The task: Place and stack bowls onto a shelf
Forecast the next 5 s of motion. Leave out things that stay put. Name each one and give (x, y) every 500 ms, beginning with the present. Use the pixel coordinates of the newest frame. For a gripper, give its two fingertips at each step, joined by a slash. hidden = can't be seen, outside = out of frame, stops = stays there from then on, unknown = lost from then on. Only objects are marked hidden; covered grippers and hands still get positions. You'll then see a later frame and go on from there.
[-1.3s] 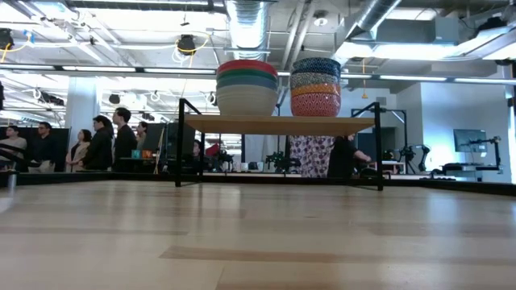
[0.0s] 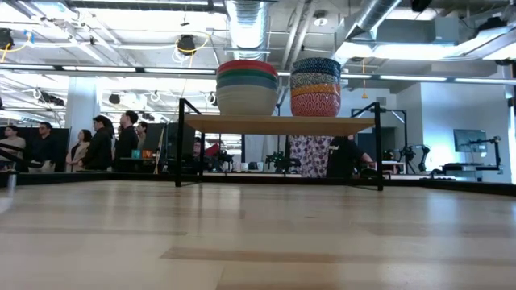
robot's left gripper: outside outside (154, 21)/(154, 21) (131, 37)/(131, 37) (122, 29)/(122, 29) (116, 37)/(116, 37) (116, 47)/(116, 47) (112, 69)/(112, 69) stops
robot's right gripper: outside outside outside (408, 18)/(408, 18) (427, 12)/(427, 12) (426, 25)/(426, 25) (426, 27)/(426, 27) (425, 55)/(424, 55) (425, 61)/(423, 63) stops

